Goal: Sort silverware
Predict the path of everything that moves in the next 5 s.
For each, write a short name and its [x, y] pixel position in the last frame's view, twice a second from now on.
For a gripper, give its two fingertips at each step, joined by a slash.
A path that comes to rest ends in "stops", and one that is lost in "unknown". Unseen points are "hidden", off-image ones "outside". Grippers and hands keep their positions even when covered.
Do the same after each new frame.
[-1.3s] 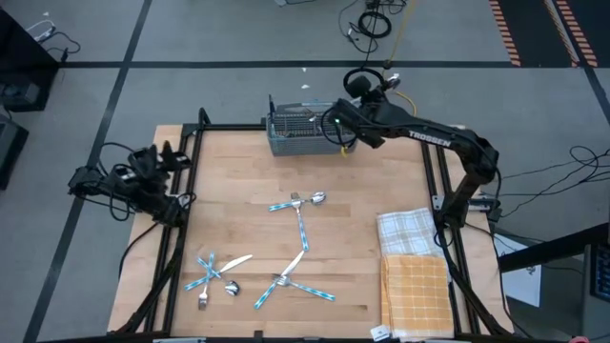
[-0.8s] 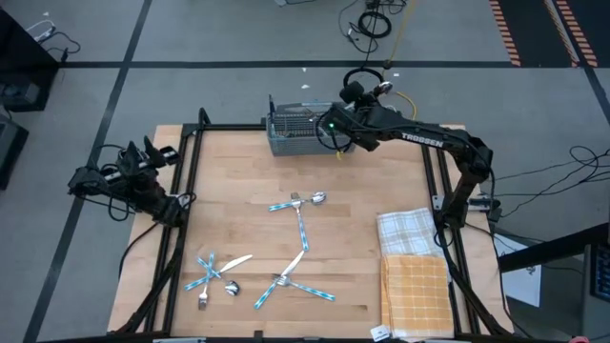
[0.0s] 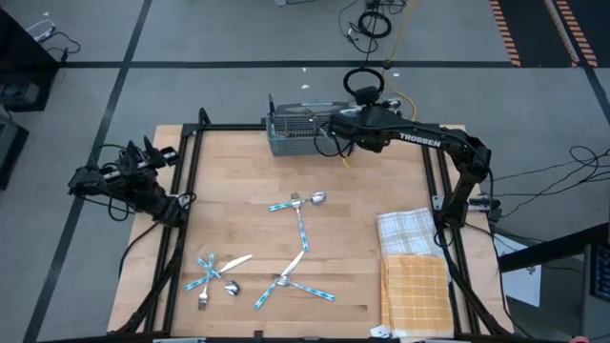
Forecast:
robot's left gripper: [146, 139]/[132, 143] [141, 136]/[127, 140] [122, 133]/[107, 138] [120, 133]/[106, 139] [120, 133]/[106, 139] [121, 133]/[106, 138] [122, 133]/[107, 138] [126, 135]/[111, 140] [121, 135]/[107, 140] [129, 128]/[115, 132] [131, 127]/[117, 130]
robot's right gripper: [377, 107]/[377, 107] [381, 108]/[381, 108] [374, 103]/[374, 103] [367, 110]/[367, 110] [367, 117]/[363, 114] [371, 116]/[365, 110] [373, 114]/[365, 108] [370, 111]/[363, 107] [376, 100]/[371, 94] [351, 134]/[358, 129] [310, 223]/[316, 218]

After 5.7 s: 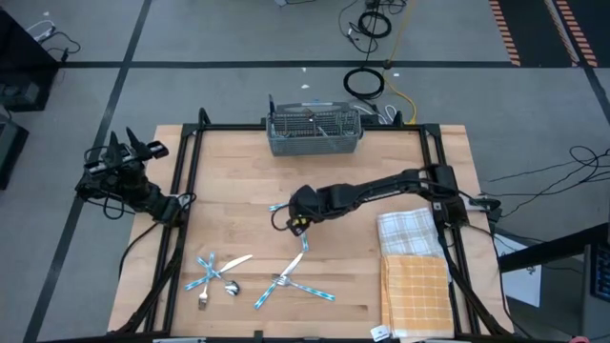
blue-handled fork: [300, 221] [300, 221] [300, 211] [294, 179] [309, 130] [319, 101] [322, 103] [326, 105] [323, 117] [315, 132] [315, 134]
robot's left gripper: [128, 129]/[114, 133] [128, 128]/[113, 132] [128, 128]/[114, 132] [129, 129]/[115, 133] [130, 129]/[116, 134] [132, 129]/[119, 133] [136, 127]/[123, 131] [139, 127]/[127, 131] [145, 127]/[134, 131] [150, 128]/[139, 132] [163, 132]/[154, 135]
robot's right gripper: [297, 219]/[308, 211] [294, 217]/[304, 211] [296, 217]/[297, 216] [286, 146]/[286, 146] [288, 100]/[288, 100] [324, 97]/[324, 97] [330, 89]/[330, 89] [323, 100]/[323, 100] [321, 109]/[322, 107] [322, 107]/[325, 101] [336, 107]/[337, 99]

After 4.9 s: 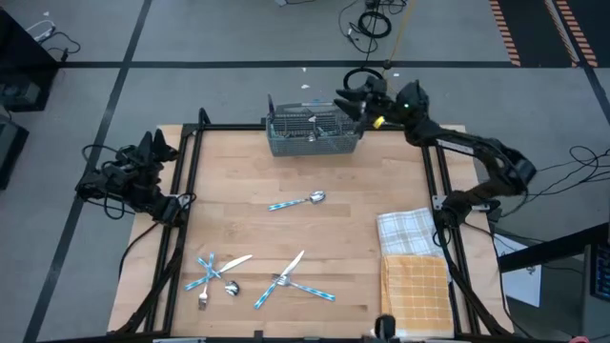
robot's left gripper: [160, 131]/[150, 133] [170, 135]/[161, 137] [169, 145]/[158, 150] [170, 148]/[159, 153] [172, 149]/[161, 154] [179, 147]/[171, 153] [197, 149]/[194, 154] [199, 156]/[197, 164] stops
robot's right gripper: [334, 100]/[336, 92] [336, 134]/[335, 126] [367, 162]/[361, 153] [392, 171]/[387, 162] [401, 181]/[398, 172] [404, 179]/[402, 171] [403, 183]/[400, 176] stops

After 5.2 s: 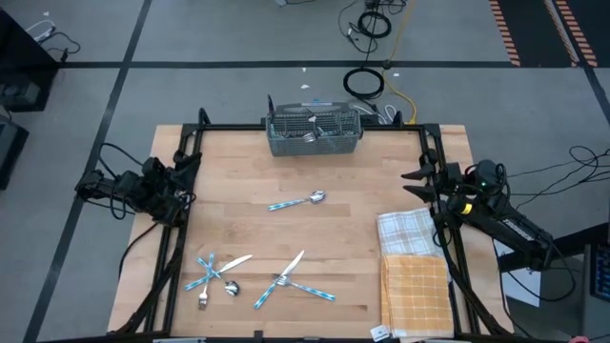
robot's left gripper: [201, 154]/[200, 161] [201, 154]/[200, 161] [198, 152]/[194, 158] [199, 153]/[194, 158] [198, 152]/[193, 157] [198, 152]/[193, 156] [193, 147]/[187, 151] [185, 151]/[177, 156] [187, 153]/[178, 159] [187, 153]/[179, 159] [192, 157]/[185, 163]
robot's right gripper: [402, 185]/[401, 176] [402, 185]/[401, 176] [403, 184]/[400, 177] [404, 183]/[401, 176] [405, 179]/[402, 173] [403, 180]/[400, 174] [415, 155]/[413, 151] [434, 146]/[429, 138] [357, 161]/[352, 153] [350, 178]/[353, 173] [327, 198]/[335, 189]

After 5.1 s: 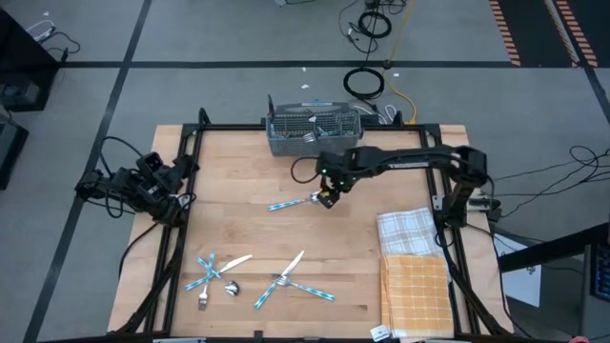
blue-handled spoon: [298, 202] [298, 202] [298, 202] [294, 203] [288, 201] [290, 166] [309, 133] [332, 110] [355, 105] [362, 110] [356, 121]
robot's right gripper: [326, 197]/[335, 188] [316, 199]/[326, 194] [317, 196]/[327, 192] [311, 201]/[319, 198] [312, 202]/[312, 202] [316, 147]/[316, 147] [359, 89]/[359, 89] [344, 98]/[344, 98] [392, 88]/[392, 88] [385, 95]/[385, 95] [371, 101]/[371, 101]

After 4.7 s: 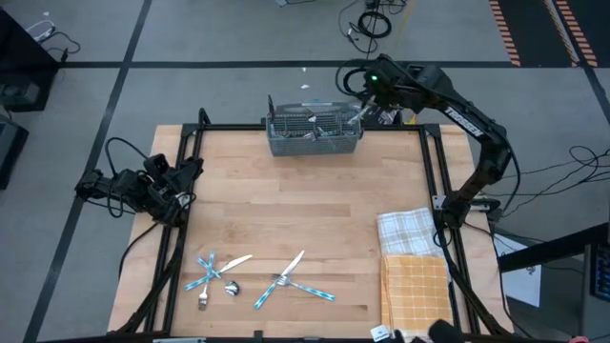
blue-handled spoon: [361, 113] [352, 126] [348, 128] stops
blue-handled fork: [207, 283] [207, 283] [207, 283] [207, 283] [207, 283] [207, 283] [207, 283] [214, 285] [223, 288] [256, 227] [271, 178]
robot's left gripper: [203, 161]/[197, 166] [203, 161]/[197, 166] [203, 166]/[196, 171] [233, 234]/[231, 241] [220, 262]/[226, 266] [203, 290]/[212, 293] [202, 284]/[211, 286] [207, 287]/[208, 288] [225, 298]/[226, 298] [261, 226]/[261, 226] [284, 191]/[284, 191]
robot's right gripper: [381, 98]/[381, 98] [367, 105]/[367, 104] [363, 108]/[368, 96] [371, 102]/[378, 90] [368, 116]/[376, 105] [369, 119]/[374, 106] [367, 125]/[371, 112] [367, 125]/[372, 112] [367, 125]/[371, 111] [369, 155]/[365, 141] [362, 169]/[356, 154]

